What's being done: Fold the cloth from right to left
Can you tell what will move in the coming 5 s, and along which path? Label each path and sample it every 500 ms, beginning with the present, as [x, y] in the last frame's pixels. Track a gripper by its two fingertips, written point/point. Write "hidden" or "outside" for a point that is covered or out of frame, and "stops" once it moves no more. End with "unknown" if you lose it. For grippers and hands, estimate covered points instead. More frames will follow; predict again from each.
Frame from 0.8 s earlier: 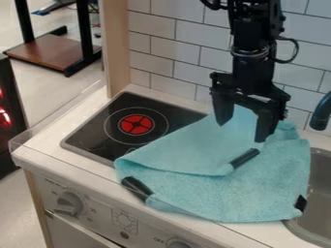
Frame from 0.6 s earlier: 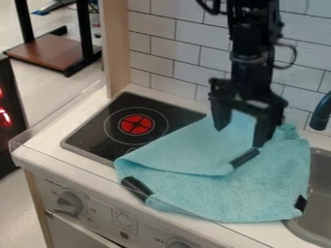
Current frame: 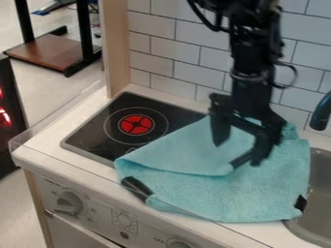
light blue cloth: [226, 167] [226, 167] [226, 167] [227, 168] [226, 166] [223, 163] [213, 155] [202, 150] [194, 151] [190, 152] [192, 153]
black robot gripper: [217, 145]/[254, 165] [244, 189]/[277, 221] [250, 203]/[280, 237] [255, 209]/[274, 232] [257, 206]/[268, 221] [255, 193]/[261, 202] [227, 154]/[234, 162] [187, 135]/[191, 140] [159, 149]/[166, 152] [143, 161]/[156, 164] [135, 160]/[165, 164]

